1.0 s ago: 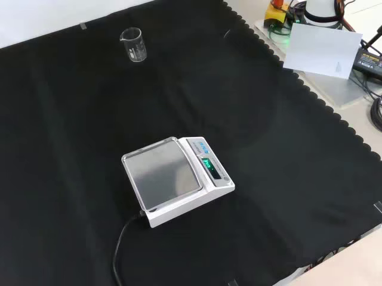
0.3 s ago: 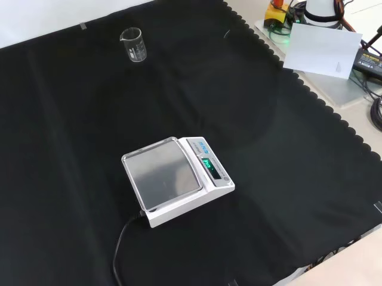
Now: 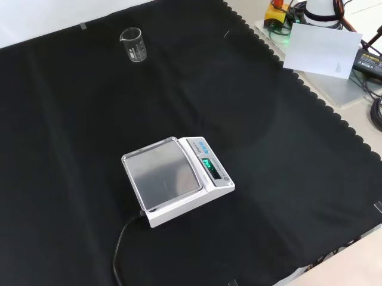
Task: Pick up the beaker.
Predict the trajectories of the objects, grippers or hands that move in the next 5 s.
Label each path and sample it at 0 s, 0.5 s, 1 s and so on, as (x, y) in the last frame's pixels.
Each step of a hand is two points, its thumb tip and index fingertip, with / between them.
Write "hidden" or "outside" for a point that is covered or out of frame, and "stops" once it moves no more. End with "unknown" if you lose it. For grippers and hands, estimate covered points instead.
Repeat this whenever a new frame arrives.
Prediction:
white five-fingered robot hand: outside outside outside outside (167, 10)/(132, 0) (158, 13)/(119, 0) (148, 17)/(106, 1) (138, 41)/(97, 29) (136, 48)/(97, 36) (135, 52)/(98, 40) (136, 49)/(102, 37)

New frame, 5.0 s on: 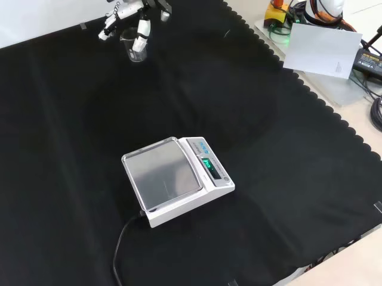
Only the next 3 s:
white five-fingered robot hand: (136, 49)/(102, 37) (138, 49)/(105, 38) (139, 55)/(110, 45) (139, 56)/(118, 48) (140, 53)/(122, 45) (137, 50)/(119, 43) (136, 52)/(117, 44)

